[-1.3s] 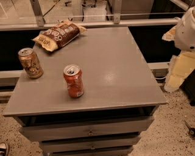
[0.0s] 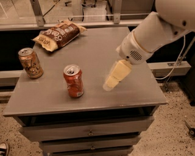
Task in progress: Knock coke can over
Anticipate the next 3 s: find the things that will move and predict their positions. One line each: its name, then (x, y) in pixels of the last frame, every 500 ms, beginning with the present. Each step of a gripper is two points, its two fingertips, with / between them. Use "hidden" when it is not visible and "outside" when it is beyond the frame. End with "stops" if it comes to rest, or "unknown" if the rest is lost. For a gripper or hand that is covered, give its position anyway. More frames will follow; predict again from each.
red coke can: (74, 81) (74, 80) (74, 80) (75, 76) (78, 65) (80, 57) (79, 55)
robot gripper: (107, 89)/(105, 86) (93, 91)/(91, 88) (79, 93)/(77, 90) (71, 88)/(70, 85) (77, 71)/(76, 68) (84, 58)/(82, 56) (91, 55)/(90, 53)

